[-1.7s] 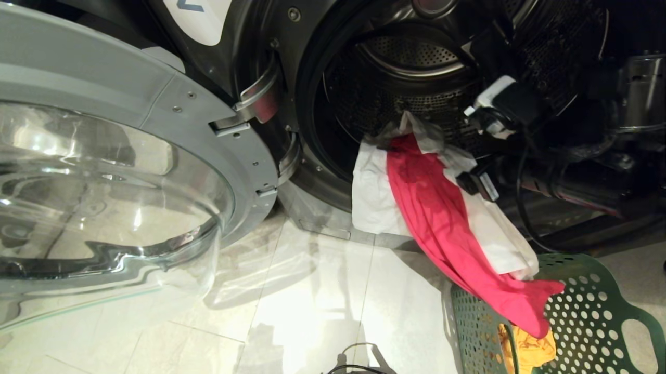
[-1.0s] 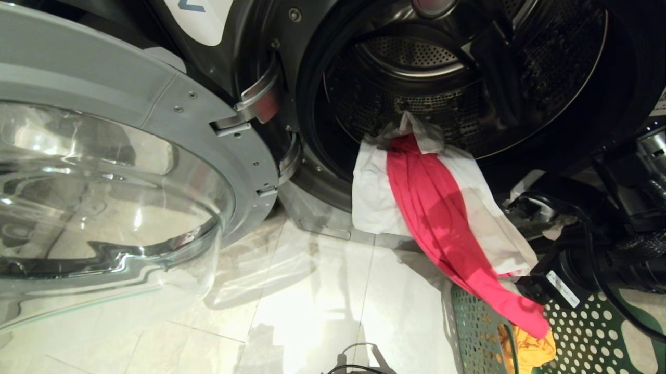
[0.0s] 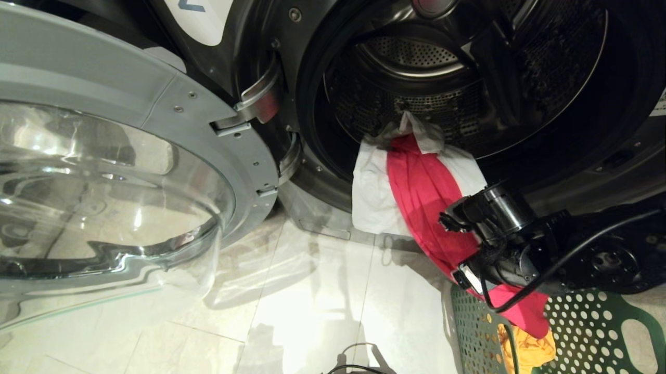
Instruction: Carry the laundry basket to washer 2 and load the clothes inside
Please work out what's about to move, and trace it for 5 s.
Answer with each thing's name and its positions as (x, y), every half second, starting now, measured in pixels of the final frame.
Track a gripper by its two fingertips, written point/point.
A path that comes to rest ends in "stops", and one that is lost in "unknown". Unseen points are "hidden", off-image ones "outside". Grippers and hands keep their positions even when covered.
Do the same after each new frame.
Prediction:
red garment: (456, 237) (456, 237) (456, 237) (456, 238) (450, 234) (440, 226) (431, 218) (422, 205) (412, 174) (402, 120) (409, 104)
white garment: (435, 197) (435, 197) (435, 197) (435, 197) (432, 196) (428, 195) (424, 194) (418, 184) (407, 171) (388, 157) (387, 154)
robot's right gripper: (456, 269)/(504, 240) (455, 251)/(504, 227) (459, 244)/(508, 222) (468, 244)/(496, 232) (487, 239)/(491, 237) (488, 226)/(492, 223) (443, 173)/(448, 171) (435, 138)/(440, 137) (423, 72)/(428, 70) (438, 2)/outside outside

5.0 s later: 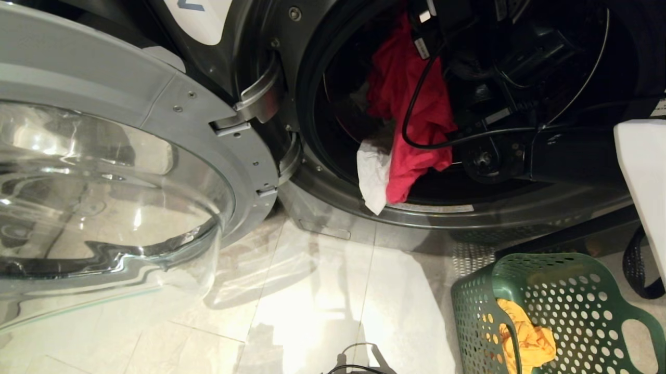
red garment: (409, 104) (410, 102) (409, 115) (417, 121) stops
white garment: (387, 154) (391, 148) (393, 138) stops
robot's right gripper: outside outside (434, 54)/(463, 40) (435, 107)/(481, 85) (469, 198)/(528, 162) (598, 365)/(653, 304) outside outside outside outside outside

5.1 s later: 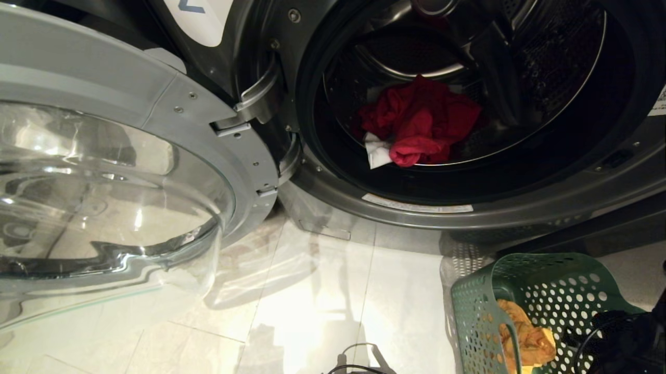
orange garment: (522, 339) (522, 339) (522, 339) (523, 339) (523, 341) (527, 344) (533, 347) (538, 351) (553, 355) (556, 355) (521, 342)
robot's right gripper: outside outside (488, 355)/(524, 349) (492, 337)/(529, 331) (504, 341)/(543, 336) (519, 345)/(536, 343) (533, 361)/(535, 361) (570, 373)/(573, 373) outside outside outside

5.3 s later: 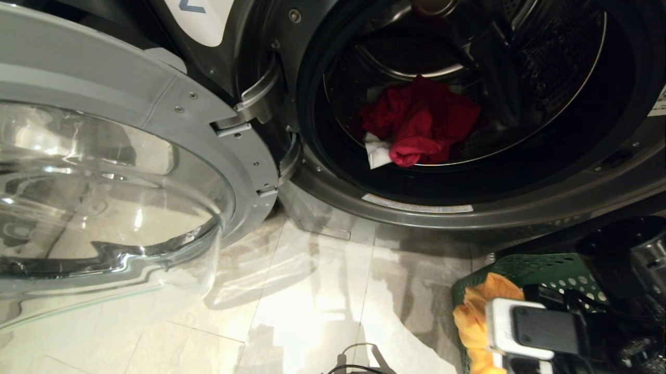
orange garment: (493, 330) (476, 284) (460, 232) (441, 172) (432, 131) (429, 113) (422, 103) (425, 112) (422, 139) (421, 148) (420, 149)
robot's right gripper: (481, 336)/(481, 330) (428, 229)/(431, 226) (439, 157)/(443, 154) (442, 85)/(446, 82) (440, 44)/(445, 40) (457, 11)/(462, 7) outside (448, 28)/(453, 25) (451, 102)/(454, 101) (433, 116)/(458, 109) (430, 143)/(472, 128)

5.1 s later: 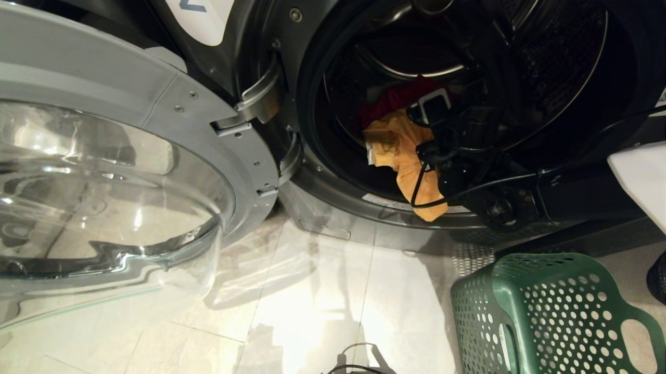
orange garment: (419, 150) (419, 150) (419, 150) (419, 150) (419, 150) (419, 150) (420, 150) (420, 150) (419, 146) (415, 136) (413, 128)
robot's right gripper: (429, 139)/(473, 124) (428, 132)/(480, 117) (418, 193)/(473, 181) (408, 194)/(463, 189) (397, 183)/(448, 178) (404, 186)/(454, 183) (412, 186)/(448, 184) (432, 193)/(435, 193) (436, 176)/(439, 175) (438, 105)/(440, 105) (436, 43)/(439, 42)

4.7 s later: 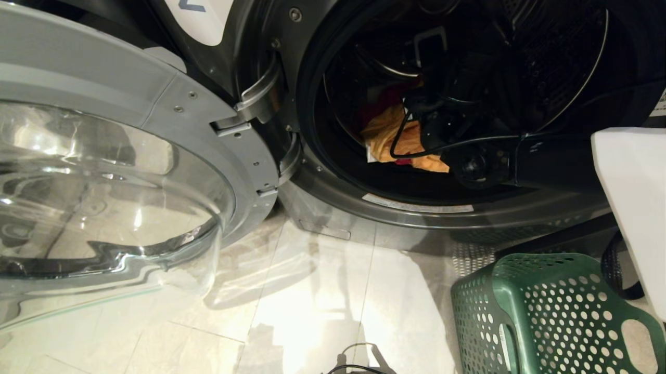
robot's right gripper: (436, 80)/(438, 80) (431, 52)/(441, 48) (418, 118)/(450, 108) (423, 124)/(471, 112) (435, 174)/(493, 151) (533, 275)/(573, 251) outside outside outside outside outside

